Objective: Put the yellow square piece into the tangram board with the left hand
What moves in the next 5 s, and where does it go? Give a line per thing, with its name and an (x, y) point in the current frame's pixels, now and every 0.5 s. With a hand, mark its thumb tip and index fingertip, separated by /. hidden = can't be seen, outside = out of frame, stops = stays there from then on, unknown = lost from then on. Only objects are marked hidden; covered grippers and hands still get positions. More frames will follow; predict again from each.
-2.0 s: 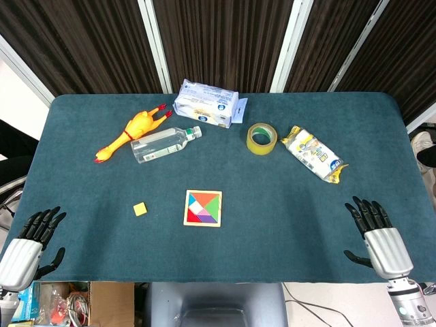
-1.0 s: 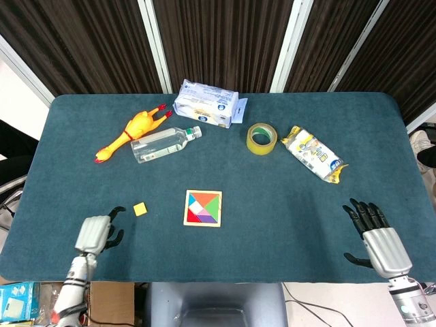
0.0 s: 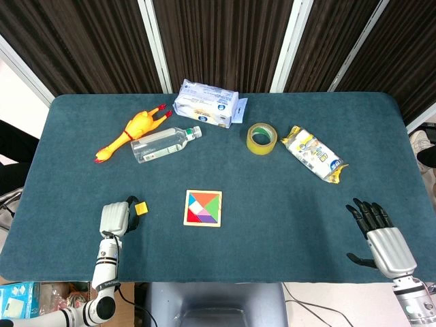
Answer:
yellow square piece: (141, 208) (142, 208) (144, 207) (172, 210) (203, 211) (206, 213) (195, 207) stops
left robot hand: (138, 216)/(138, 201) (141, 215)/(141, 200) (144, 214)/(144, 200) (169, 217)/(172, 202) (199, 217)/(206, 202) (200, 218)/(211, 204) (189, 212)/(200, 199) stops
right robot hand: (347, 255)/(346, 206) (347, 254)/(345, 205) (346, 255)/(345, 206) (344, 258)/(340, 209) (345, 261)/(340, 213) (346, 260)/(342, 212) (345, 260)/(341, 211) (347, 259)/(343, 210) stops

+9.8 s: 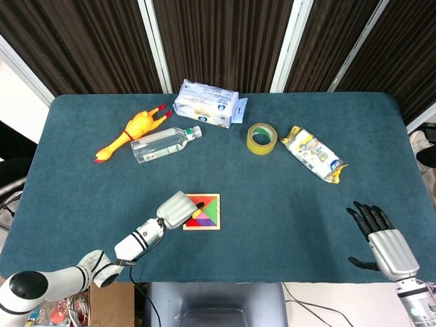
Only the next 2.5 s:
left robot hand: (191, 217)/(203, 204) (190, 218)/(202, 206) (191, 218)/(202, 206) (189, 218)/(200, 206) (189, 218)/(200, 206) (174, 222)/(185, 206)

